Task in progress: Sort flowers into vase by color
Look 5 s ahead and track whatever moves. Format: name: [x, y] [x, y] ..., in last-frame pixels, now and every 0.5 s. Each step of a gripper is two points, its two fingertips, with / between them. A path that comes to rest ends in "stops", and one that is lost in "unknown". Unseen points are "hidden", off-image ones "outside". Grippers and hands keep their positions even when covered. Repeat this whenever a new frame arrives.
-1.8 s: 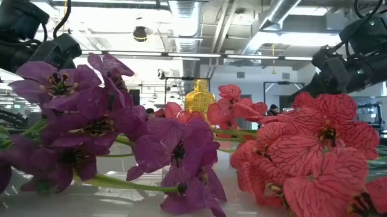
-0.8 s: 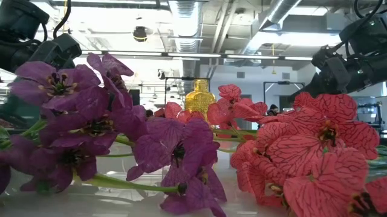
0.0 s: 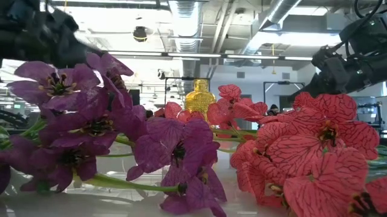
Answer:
purple flower bunch: [109, 134] [109, 134] [109, 134] [109, 134] [109, 134] [108, 137] [107, 141] [113, 139] [130, 130] [115, 27] hidden
robot's left gripper: [112, 55]/[108, 48] [133, 66]/[132, 64] [137, 77]/[138, 77] [138, 76]/[138, 75] [135, 82]/[135, 81] [128, 93]/[128, 94] [124, 99]/[124, 99] [122, 101]/[123, 100] [122, 101]/[124, 100] [124, 97]/[125, 97] [123, 95]/[125, 96]
robot's right gripper: [286, 99]/[286, 100] [278, 62]/[278, 64] [263, 24]/[260, 28] outside [123, 9]/[118, 5] [57, 98]/[49, 90] [22, 118]/outside [62, 170]/[20, 157] [66, 157]/[65, 157] [134, 16]/[134, 16] outside

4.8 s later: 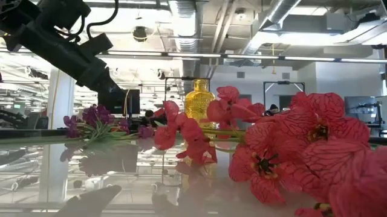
purple flower bunch: hidden [207, 9] [204, 11] [197, 18] [188, 31] [183, 37] stops
purple flower bunch: [103, 127] [103, 127] [103, 127] [103, 127] [103, 127] [103, 127] [103, 127] [107, 128] [119, 124] [151, 61] [173, 31]
robot's left gripper: [123, 94]/[125, 96] [124, 95]/[126, 95] [124, 95]/[126, 95] [123, 95]/[126, 95] [123, 96]/[126, 95] [119, 93]/[122, 88] [90, 117]/[99, 112] [99, 140]/[110, 136] [114, 137]/[118, 136] [151, 74]/[151, 74] [164, 20]/[164, 20]
robot's right gripper: outside [214, 2]/[214, 2] [209, 8]/[209, 8] [201, 30]/[200, 31] [205, 44]/[202, 49] [228, 20]/[221, 31] [231, 19]/[222, 31] [241, 29]/[231, 40] [250, 37]/[239, 47] [265, 46]/[253, 57] [227, 30]/[220, 38]

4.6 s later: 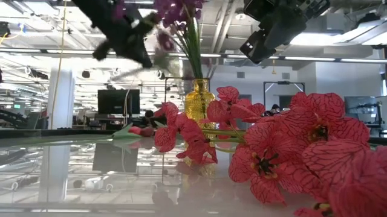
purple flower bunch: [156, 51] [175, 28] [192, 10] [197, 12] [197, 13] [194, 15] [190, 25] [189, 36] [189, 39] stops
robot's left gripper: [150, 62]/[150, 62] [169, 19]/[169, 19] [197, 15]/[197, 15] [208, 11]/[208, 11] [210, 9]/[210, 9] [209, 16]/[210, 15] [203, 29]/[205, 20] [171, 27]/[175, 21] [143, 49]/[146, 41] [137, 60]/[138, 51] [139, 70]/[140, 61]
robot's right gripper: [266, 47]/[254, 58] [221, 27]/[215, 34] [207, 16]/[205, 21] [207, 25]/[206, 31] [205, 19]/[205, 25] [206, 25]/[206, 25] [213, 25]/[213, 25] [226, 78]/[226, 80] [216, 118]/[223, 124] [208, 133]/[217, 138] [212, 134]/[212, 134]

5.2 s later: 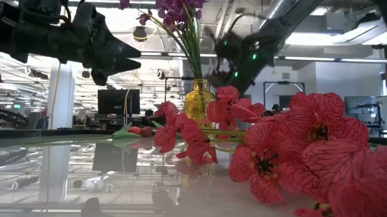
purple flower bunch: hidden hidden [221, 25] [208, 30] [207, 25] [197, 37] [193, 35] [193, 36] [193, 38] [193, 39] [200, 38]
robot's left gripper: [141, 65]/[141, 56] [141, 65]/[140, 56] [141, 65]/[141, 57] [141, 65]/[141, 56] [141, 65]/[141, 57] [141, 65]/[141, 57] [141, 66]/[141, 58] [141, 66]/[141, 58] [141, 70]/[145, 63] [171, 69]/[178, 64] [188, 53]/[193, 48]
robot's right gripper: [211, 117]/[211, 117] [226, 41]/[226, 41] [219, 24]/[219, 24] [208, 40]/[208, 40] [209, 38]/[209, 38] [200, 48]/[200, 48] [197, 45]/[198, 45] [196, 43]/[201, 46] [209, 47]/[216, 50] [246, 35]/[249, 41] [249, 38]/[251, 43]

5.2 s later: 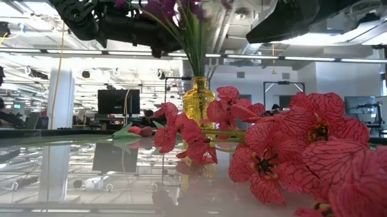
purple flower bunch: [204, 37] [214, 38] stops
tulip with broad green leaves: hidden hidden hidden hidden hidden hidden hidden hidden hidden [362, 125] [297, 42]
robot's left gripper: [194, 44]/[197, 39] [176, 52]/[179, 49] [148, 57]/[149, 50] [139, 60]/[139, 51] [140, 58]/[139, 49] [140, 58]/[139, 49] [139, 60]/[138, 52] [138, 61]/[135, 53] [139, 55]/[136, 48] stops
robot's right gripper: [248, 37]/[250, 41] [267, 39]/[264, 46] [241, 72]/[244, 74] [218, 63]/[218, 63] [216, 52]/[216, 53] [290, 86]/[289, 87] [365, 83]/[372, 86] outside outside [382, 135]/[383, 135] [279, 35]/[279, 36]

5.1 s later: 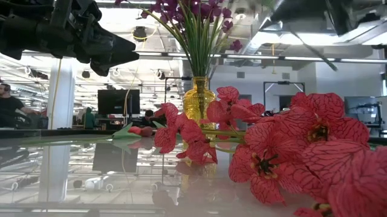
purple flower bunch: [181, 36] [181, 36] [181, 36] [181, 36] [182, 36] [184, 35] [182, 37] [183, 40] [184, 41] [184, 38] [209, 39]
purple flower bunch: [201, 37] [201, 37] [201, 37] [201, 37] [201, 37] [201, 37] [199, 38] [199, 38] [199, 38] [199, 38] [223, 38]
purple flower bunch: [215, 40] [215, 40] [215, 40] [215, 40] [215, 39] [217, 38] [215, 38] [217, 40] [218, 41] [218, 40] [239, 41]
tulip with broad green leaves: [284, 25] [261, 19] [238, 13] [213, 9] [204, 10] [197, 15] [200, 26] [205, 31] [212, 34] [224, 35] [247, 35]
yellow glass vase: [200, 113] [200, 113] [200, 113] [200, 113] [200, 113] [200, 113] [203, 113] [205, 112] [207, 112] [207, 112] [229, 114]
robot's left gripper: [139, 56]/[136, 48] [139, 56]/[136, 49] [139, 57]/[136, 50] [139, 61]/[137, 54] [139, 65]/[138, 58] [139, 66]/[137, 59] [139, 66]/[137, 59] [139, 67]/[137, 60] [139, 67]/[137, 60] [139, 67]/[137, 60] [137, 80]/[137, 75]
robot's right gripper: [272, 17]/[273, 18] outside outside outside outside [199, 3]/[199, 3] [193, 32]/[193, 32] [194, 34]/[194, 35] [211, 43]/[210, 45] [234, 53]/[230, 59] [286, 69]/[277, 76]

